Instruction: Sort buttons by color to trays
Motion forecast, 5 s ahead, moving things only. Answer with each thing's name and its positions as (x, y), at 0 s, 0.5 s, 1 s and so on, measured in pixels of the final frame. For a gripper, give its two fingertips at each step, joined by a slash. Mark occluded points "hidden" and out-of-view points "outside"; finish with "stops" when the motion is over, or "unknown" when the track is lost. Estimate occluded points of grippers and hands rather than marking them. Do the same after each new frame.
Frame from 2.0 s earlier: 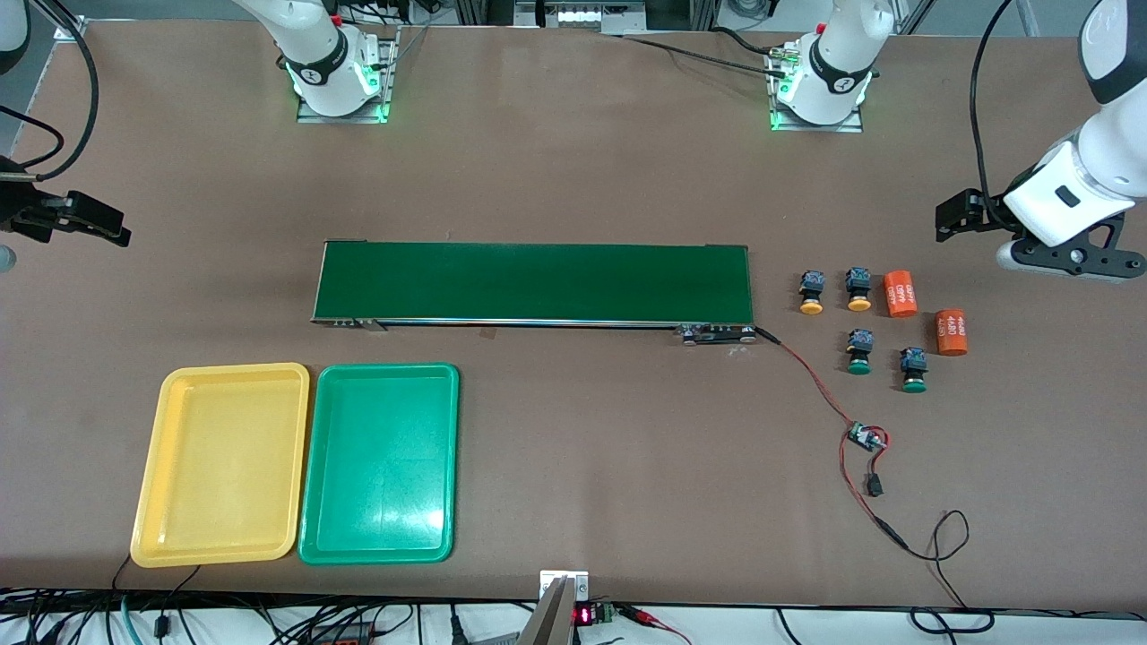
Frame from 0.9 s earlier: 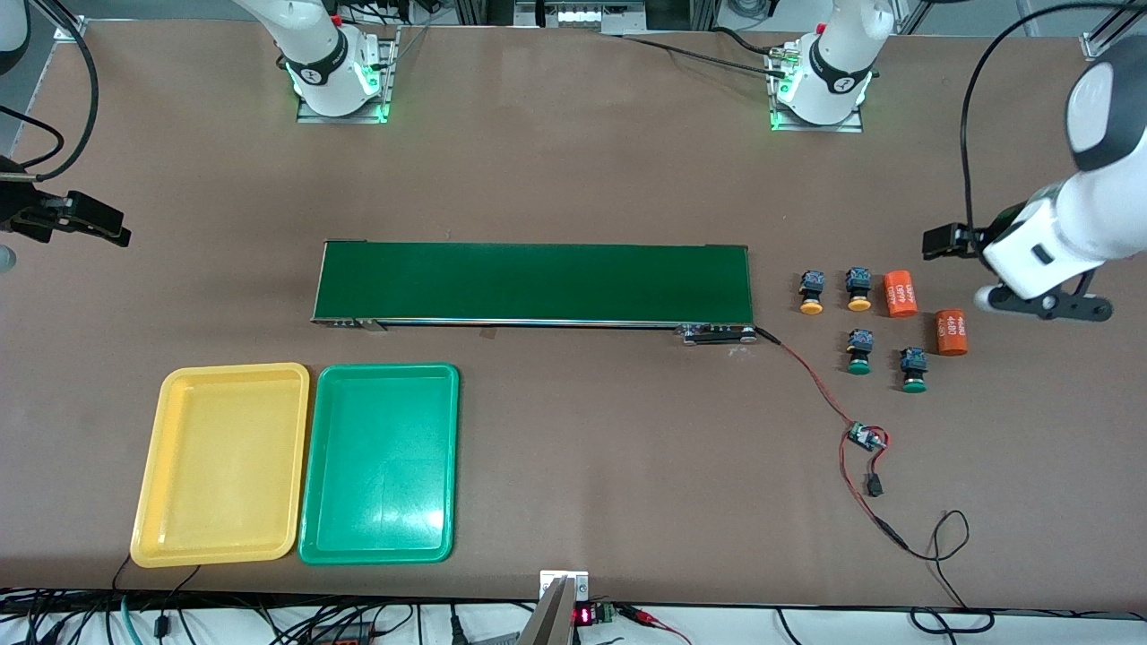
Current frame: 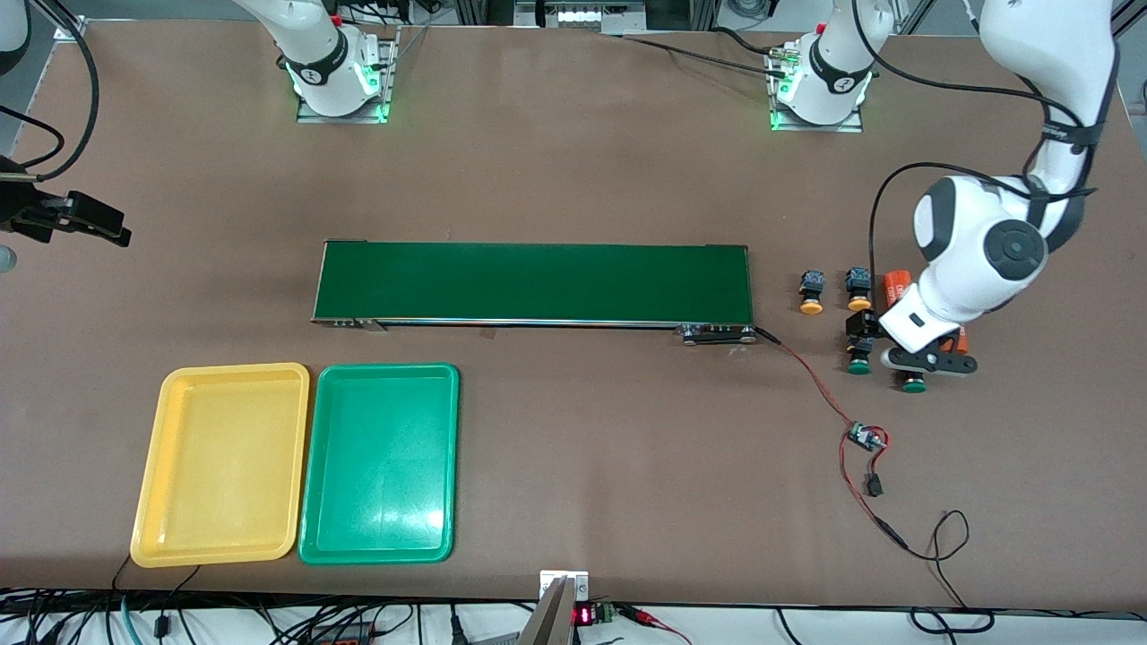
green push button: (860, 351) (860, 351) (860, 351) (857, 353) hidden hidden hidden hidden hidden (652, 287) (641, 287)
robot's left gripper: (853, 340)/(904, 346) (835, 343)/(880, 351) (846, 349)/(867, 353) (838, 335)/(860, 341) (745, 287)/(767, 292) (680, 278)/(701, 281) (672, 281)/(702, 286) (758, 293)/(811, 290) (873, 338)/(926, 335) (903, 359)/(954, 363) (891, 361)/(933, 366)

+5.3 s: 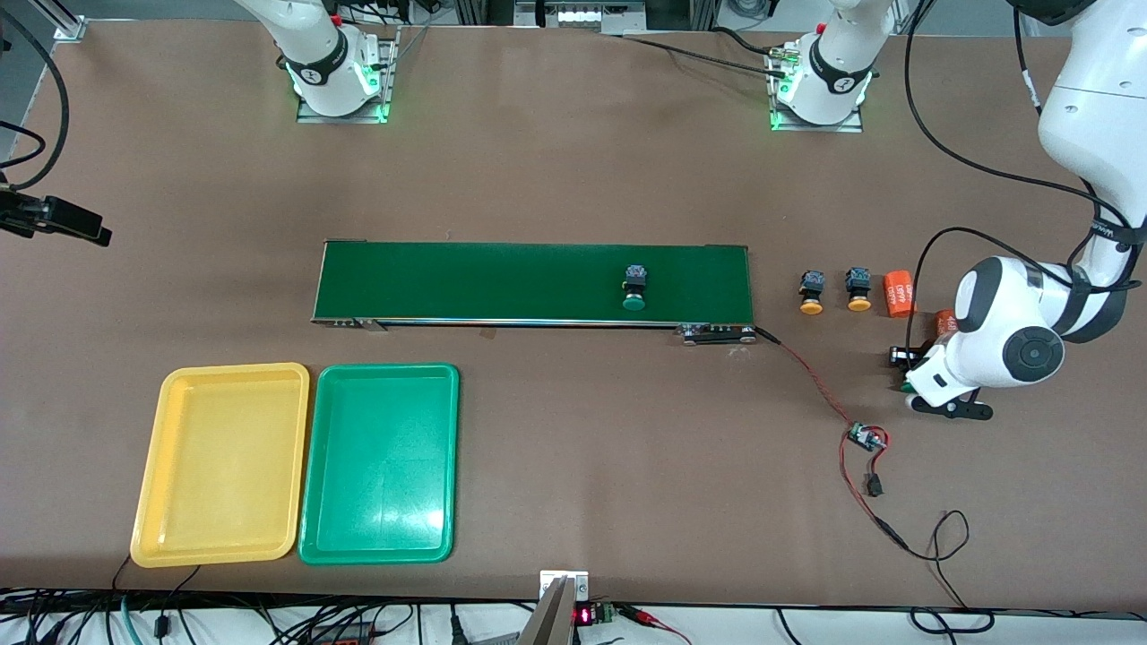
green push button: (634, 287) (624, 287) (613, 287) (601, 287) (590, 287) (579, 287) (568, 287) (557, 287) (547, 287) (537, 287) (526, 287)
green push button: (912, 369) hidden hidden hidden hidden (683, 290) (675, 290) (663, 290) (653, 290) (642, 290) (632, 290)
robot's left gripper: (896, 359)/(919, 361) (849, 345)/(871, 349) (737, 304)/(759, 307) (685, 283)/(706, 286) (682, 278)/(703, 281) (689, 289)/(738, 290) (795, 337)/(849, 330) (909, 341)/(964, 343) (939, 340)/(990, 347) (920, 328)/(966, 337) (936, 336)/(961, 343)
robot's right gripper: (36, 231)/(106, 239) (33, 230)/(102, 239) (32, 229)/(101, 239) (31, 229)/(100, 238) (31, 229)/(100, 238) (31, 229)/(100, 238) (30, 229)/(99, 238) (24, 233)/(92, 244) (51, 248)/(114, 258) (145, 276)/(206, 282) (269, 299)/(324, 304)

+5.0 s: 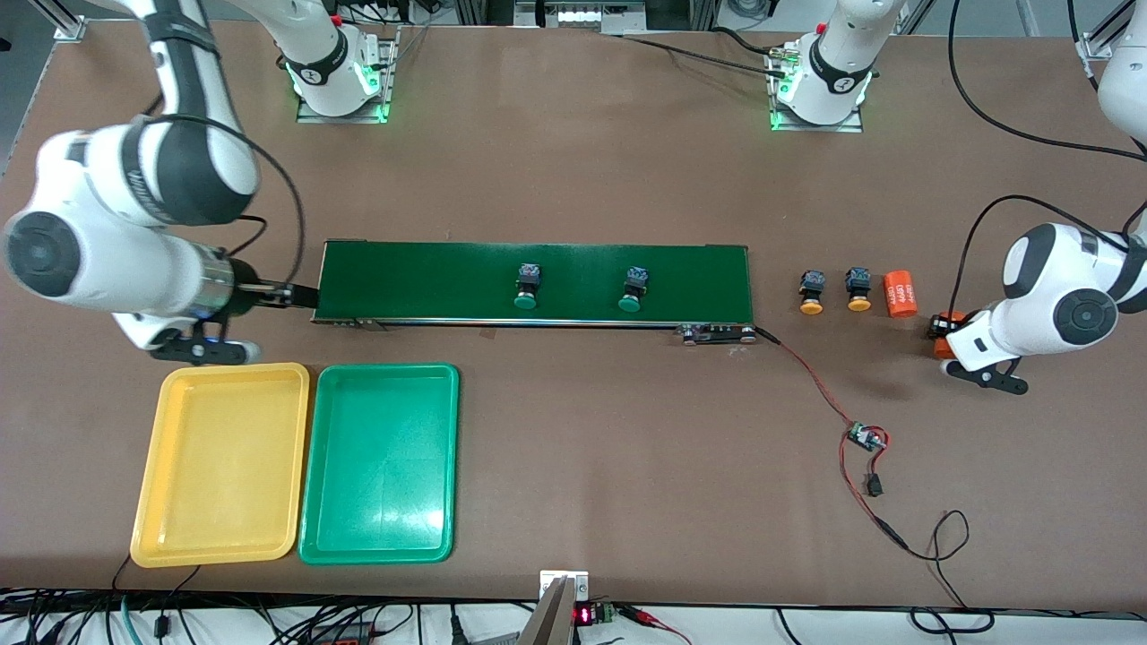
green push button: (527, 287) (517, 287) hidden hidden hidden hidden hidden hidden (362, 406) (351, 425) hidden
green push button: (633, 290) (623, 290) (612, 290) (601, 289) (591, 289) (581, 288) (570, 288) (560, 288) (549, 288) (538, 288) (528, 288)
orange cylinder: (948, 335) hidden hidden hidden (706, 279) (698, 279) (688, 279) (678, 279) (666, 279) (655, 278) (644, 278)
robot's left gripper: (935, 334)/(960, 341) (884, 327)/(908, 341) (784, 304)/(799, 326) (731, 287)/(742, 311) (704, 267)/(710, 291) (706, 261)/(719, 302) (753, 278)/(788, 319) (831, 309)/(882, 339) (888, 309)/(941, 318) (908, 293)/(959, 300) (889, 284)/(937, 289)
robot's right gripper: (261, 298)/(316, 302) (368, 296)/(422, 299) (424, 279)/(476, 283) (451, 276)/(500, 281) (455, 282)/(501, 288) (466, 283)/(487, 287) (440, 311)/(461, 317) (375, 362)/(397, 371) (346, 406)/(367, 413) (343, 426)/(364, 432) (324, 429)/(346, 435)

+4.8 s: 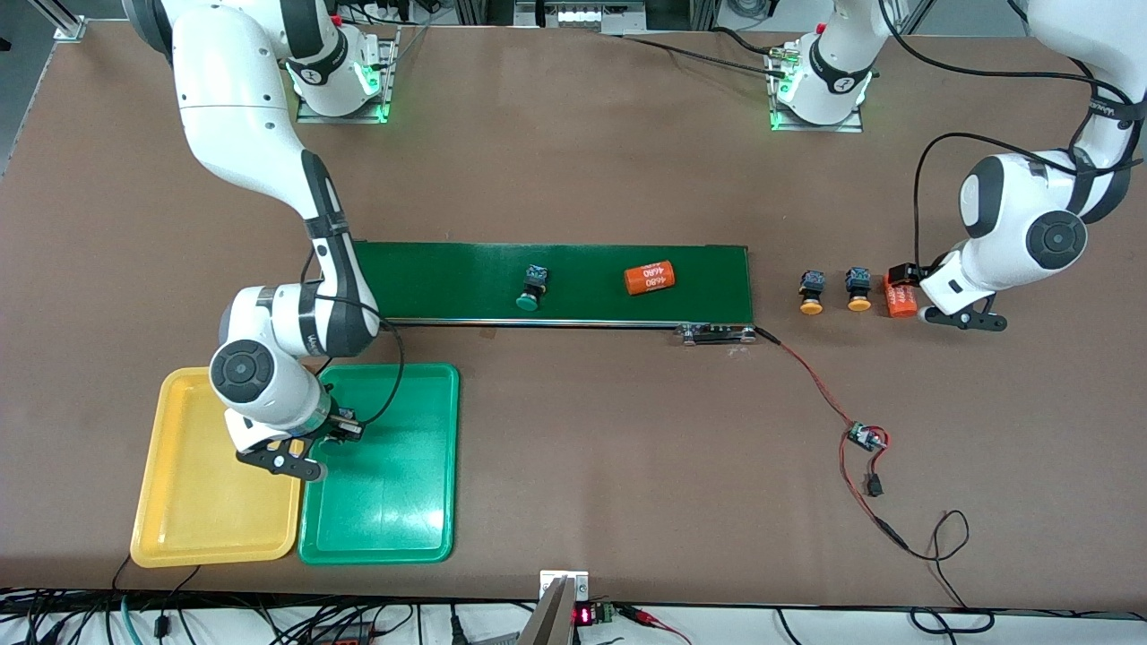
green push button: (532, 288) (521, 288) (510, 288) (499, 288) (487, 288) (476, 288) (470, 288) hidden (423, 322) (390, 354) (390, 388)
orange cylinder: (649, 278) (637, 278) (627, 277) (616, 276) (605, 276) (594, 276) (584, 276) (573, 276) (562, 276) (552, 276) (540, 276)
orange cylinder: (900, 292) (900, 292) (905, 297) (895, 302) (820, 291) (730, 279) (686, 279) (666, 279) (650, 279) (638, 279) (628, 279)
robot's left gripper: (895, 283)/(942, 289) (889, 287)/(934, 291) (890, 290)/(914, 293) (900, 295)/(925, 299) (809, 281)/(830, 298) (711, 267)/(721, 291) (677, 264)/(681, 289) (684, 256)/(692, 303) (769, 250)/(797, 295) (810, 266)/(860, 284) (798, 268)/(846, 270)
robot's right gripper: (326, 429)/(348, 435) (317, 428)/(356, 439) (320, 402)/(371, 414) (354, 330)/(406, 341) (410, 283)/(459, 298) (433, 275)/(481, 290) (435, 281)/(481, 296) (444, 290)/(463, 296) (424, 311)/(444, 319) (378, 358)/(399, 364) (378, 395)/(400, 399)

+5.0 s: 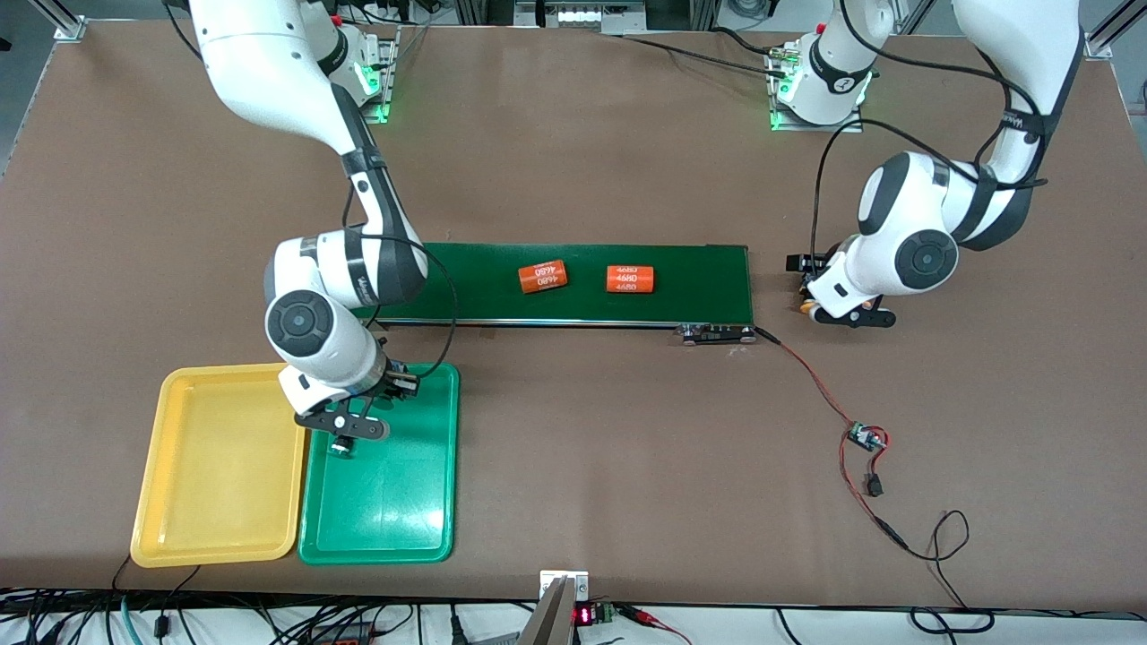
green push button: (391, 385) (384, 414) (390, 423) stops
orange cylinder: (541, 276) (531, 276) (520, 276) (510, 276) (499, 276) (488, 276) (479, 276) (468, 276) (458, 276) (447, 276) (437, 276)
orange cylinder: (629, 279) (619, 279) (607, 278) (598, 278) (587, 278) (576, 278) (567, 278) (556, 278) (546, 278) (535, 278) (525, 278)
yellow push button: (812, 292) (812, 292) hidden (800, 293) (734, 284) hidden (677, 272) (669, 272) (659, 272) (647, 272) (637, 272)
robot's left gripper: (797, 266)/(845, 268) (793, 288)/(838, 291) (786, 280)/(820, 285) (808, 286)/(829, 290) (723, 270)/(743, 276) (675, 261)/(695, 266) (700, 258)/(747, 267) (833, 283)/(886, 288) (842, 283)/(889, 291) (836, 279)/(881, 285) (848, 282)/(867, 284)
robot's right gripper: (377, 392)/(399, 396) (366, 424)/(387, 427) (377, 431)/(398, 434) (369, 434)/(413, 440) (332, 400)/(385, 410) (226, 374)/(283, 390) (117, 335)/(179, 350) (69, 305)/(133, 319) (42, 268)/(112, 279) (59, 256)/(128, 266) (62, 245)/(132, 253)

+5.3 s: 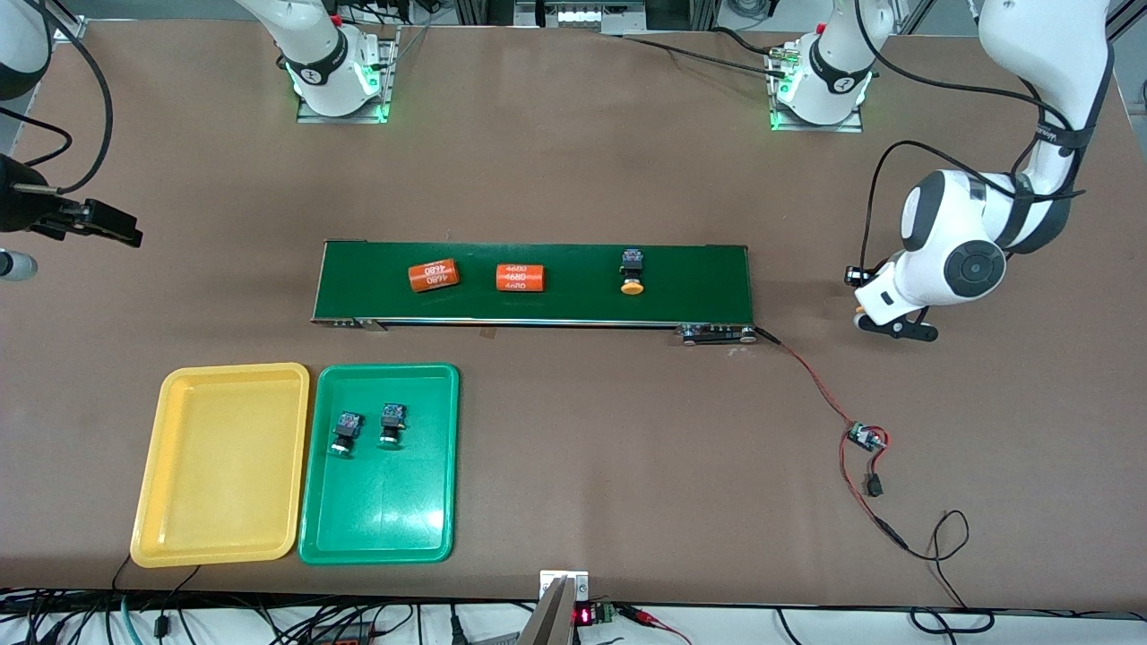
orange cylinder: (432, 276) (422, 275) (413, 274) (403, 274) (394, 274) (383, 274) (373, 274) (363, 274) (353, 274) (342, 274) (335, 274)
orange cylinder: (520, 278) (509, 278) (499, 278) (489, 278) (480, 278) (469, 277) (459, 276) (449, 276) (439, 276) (428, 276) (421, 276)
yellow push button: (633, 272) (622, 272) (612, 272) (602, 272) (593, 272) (582, 272) (572, 272) (562, 272) (551, 271) (540, 271) (534, 271)
yellow push button: (867, 296) hidden hidden hidden (672, 272) (661, 272) (651, 272) (641, 272) (631, 272) (620, 272) (613, 272)
robot's left gripper: (855, 282)/(875, 285) (748, 265)/(768, 271) (659, 250)/(679, 255) (669, 258)/(689, 262) (669, 263)/(716, 268) (780, 265)/(836, 269) (907, 242)/(973, 246) (939, 207)/(1011, 210) (940, 220)/(1014, 223) stops
robot's right gripper: (66, 234)/(136, 241) (74, 230)/(143, 236) (76, 229)/(146, 235) (83, 229)/(153, 234) (82, 228)/(151, 232) (81, 227)/(151, 232) (81, 227)/(151, 232) (84, 224)/(153, 229) (100, 226)/(166, 229) (247, 249)/(308, 254) (409, 248)/(466, 257)

